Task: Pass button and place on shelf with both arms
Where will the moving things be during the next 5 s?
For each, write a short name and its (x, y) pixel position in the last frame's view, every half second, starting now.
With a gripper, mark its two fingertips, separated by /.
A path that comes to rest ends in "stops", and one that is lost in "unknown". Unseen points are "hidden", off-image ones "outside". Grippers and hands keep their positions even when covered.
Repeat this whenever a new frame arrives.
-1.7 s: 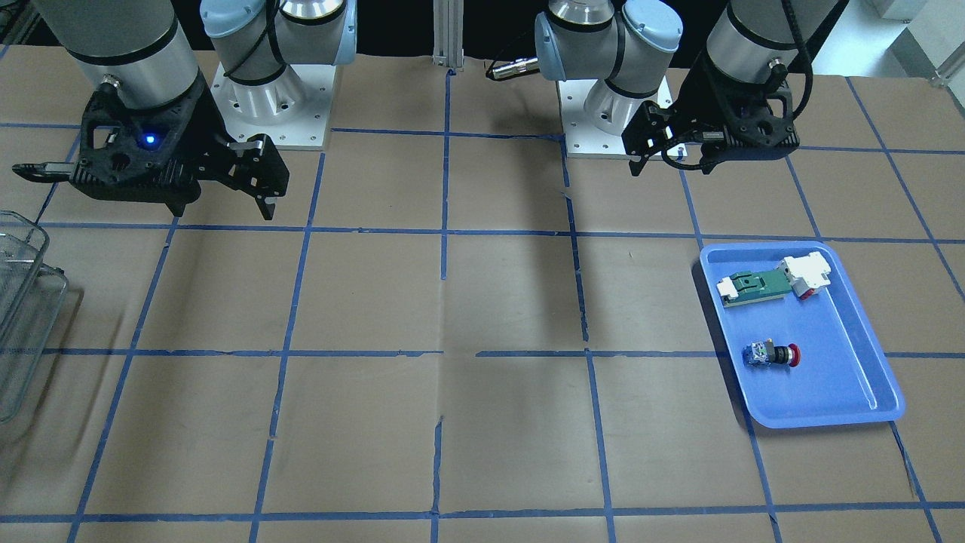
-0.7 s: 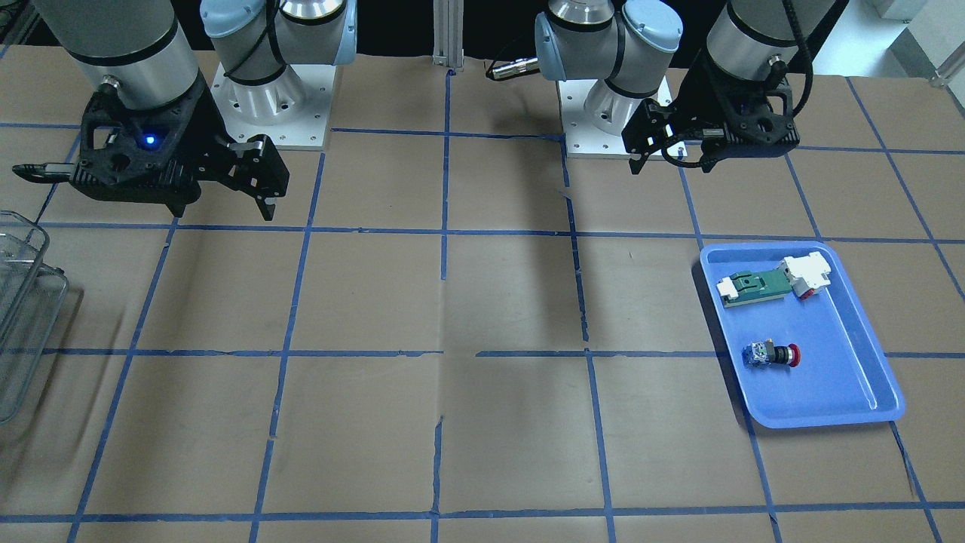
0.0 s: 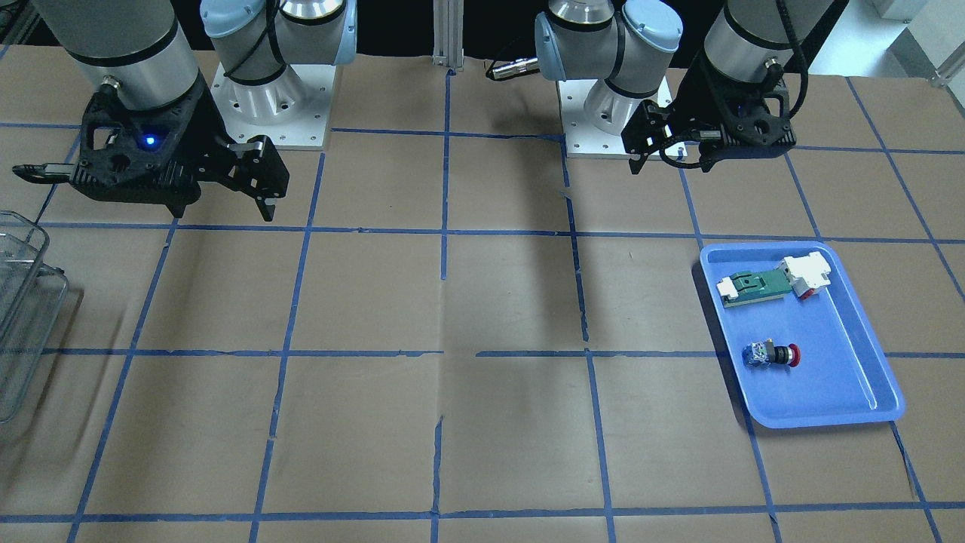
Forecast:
robot's left gripper: (698, 168)/(635, 170) (701, 171)/(638, 174) (766, 213)/(711, 228) (851, 245)/(829, 284) (841, 276)/(852, 325) (811, 313)/(834, 362) (787, 326)/(811, 375) (779, 329)/(802, 377) (775, 330)/(796, 378) (773, 335)/(791, 378) (778, 347)/(787, 368)

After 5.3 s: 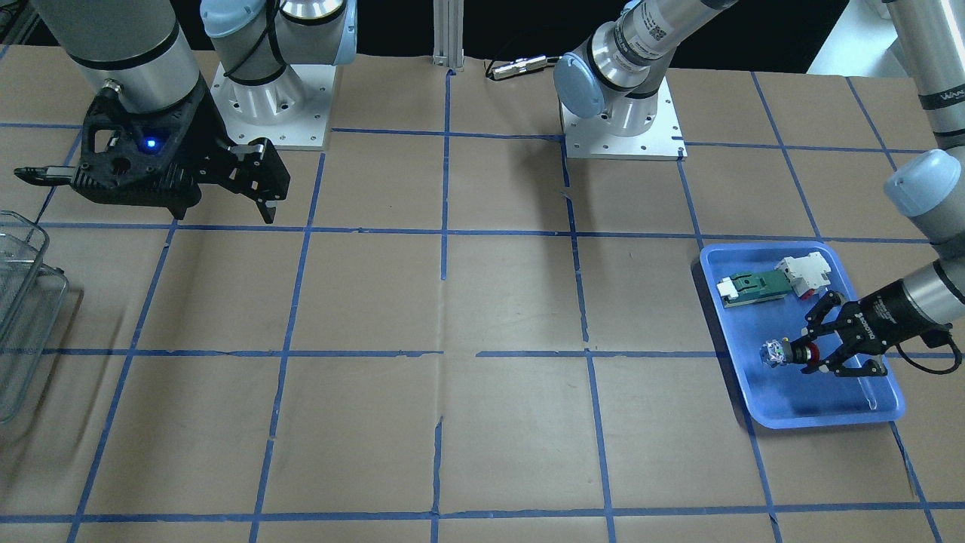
red push button: (789, 353) (690, 323) (591, 293) (497, 264) (442, 243) (387, 221) (364, 203) (351, 191) (349, 183) (349, 177) (351, 172)
robot's left gripper: (789, 348)/(800, 370) (738, 342)/(748, 369) (601, 305)/(607, 333) (506, 257)/(509, 285) (443, 240)/(447, 268) (403, 219)/(405, 247) (386, 204)/(388, 232) (374, 191)/(375, 219) (373, 183)/(374, 211) stops
robot's right gripper: (269, 217)/(188, 214) (267, 223)/(185, 223) (289, 209)/(209, 232) (300, 188)/(242, 243) (299, 165)/(277, 230) (300, 151)/(292, 215) (318, 154)/(308, 217) (337, 154)/(326, 219) (343, 155)/(333, 220) (347, 154)/(338, 215) (353, 165)/(349, 200)

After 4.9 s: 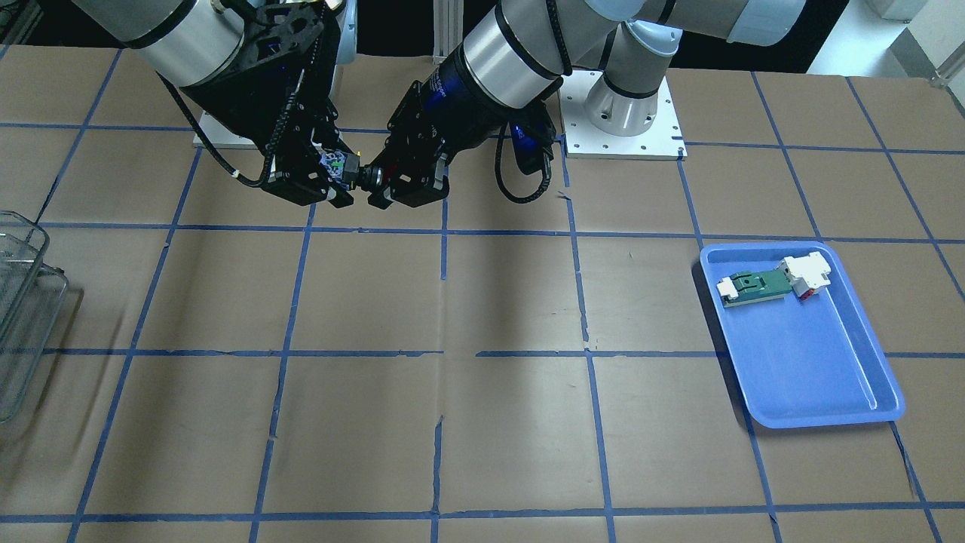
red push button: (350, 172) (354, 172) (340, 186) (322, 203) (305, 220) (116, 286) hidden hidden hidden hidden hidden
robot's left gripper: (374, 176)/(375, 204) (374, 176)/(375, 204) (375, 174)/(377, 205) (385, 151)/(389, 212) (522, 225)/(532, 285) (693, 247)/(673, 292) (713, 197)/(659, 222) (708, 179)/(644, 194) (713, 174)/(645, 180) (713, 169)/(644, 168) (710, 169)/(642, 168)
robot's right gripper: (352, 164)/(347, 204) (355, 167)/(354, 194) (355, 167)/(355, 194) (355, 169)/(356, 196) (294, 210)/(291, 238) (116, 284)/(101, 314) outside outside outside outside (197, 212)/(152, 275)

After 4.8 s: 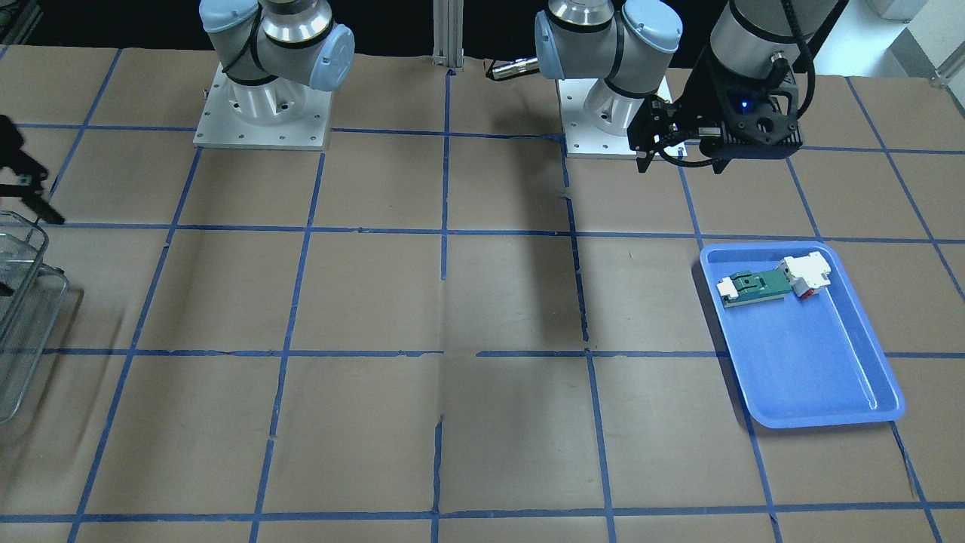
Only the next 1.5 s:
robot's right gripper: (65, 226)/(15, 291) (286, 196)/(240, 252) (286, 181)/(208, 214) (251, 187)/(169, 205)

